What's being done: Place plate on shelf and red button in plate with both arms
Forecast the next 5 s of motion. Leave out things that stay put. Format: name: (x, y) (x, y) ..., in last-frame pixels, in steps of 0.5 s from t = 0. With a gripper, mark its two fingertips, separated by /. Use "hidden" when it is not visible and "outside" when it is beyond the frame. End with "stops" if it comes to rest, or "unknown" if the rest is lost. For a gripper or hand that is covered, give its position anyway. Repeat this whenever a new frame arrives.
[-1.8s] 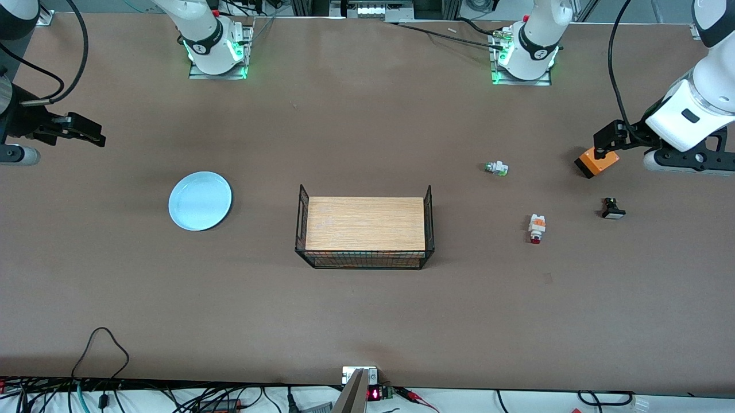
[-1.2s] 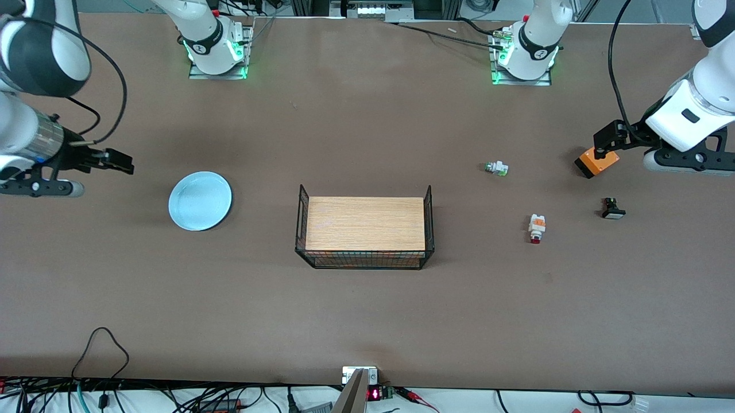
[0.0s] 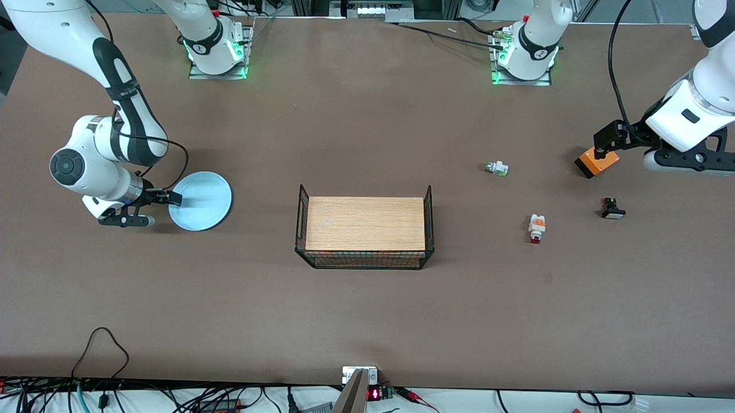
light blue plate: (200, 201) (200, 201) (194, 194) (178, 175) (189, 157) (272, 158) (329, 190) (356, 209) (363, 215) stops
robot's left gripper: (597, 155)/(643, 158) (597, 155)/(643, 158) (598, 155)/(644, 158) (598, 155)/(644, 158) (598, 155)/(644, 158) (598, 155)/(644, 158) (598, 155)/(645, 158) (598, 155)/(644, 158) (589, 164)/(632, 166) (553, 208)/(589, 211) (529, 228)/(560, 233)
robot's right gripper: (149, 201)/(177, 203) (165, 200)/(176, 200) (167, 197)/(169, 197) (130, 169)/(131, 169) (147, 152)/(148, 152) (232, 140)/(233, 141) (311, 160)/(311, 161) (331, 184)/(332, 185) (341, 189)/(342, 190) (332, 188)/(341, 198) (254, 172)/(284, 191)

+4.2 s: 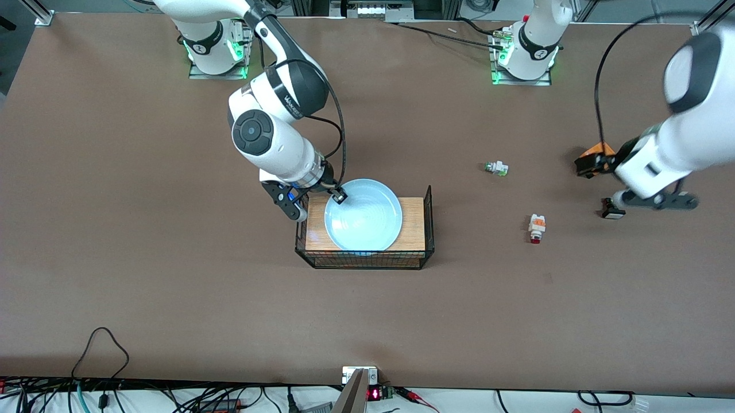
red button with white body: (536, 228) (536, 228) (536, 228) (537, 229) (540, 228) (531, 219) (442, 205) (398, 213) hidden (373, 218) (373, 218)
robot's left gripper: (579, 173)/(620, 175) (541, 220)/(575, 222) (525, 228)/(556, 233) (525, 228)/(545, 232) (534, 230)/(548, 233) (522, 214)/(537, 216) (432, 208)/(445, 203) (378, 224)/(391, 220) (367, 218)/(382, 216) (358, 217)/(385, 214) (380, 196)/(418, 191)
robot's right gripper: (339, 191)/(339, 192) (320, 179)/(336, 195) (209, 187)/(241, 201) (109, 194)/(151, 198) (60, 176)/(104, 176) (64, 150)/(108, 151) (65, 148)/(108, 149) (68, 150)/(111, 151) stops

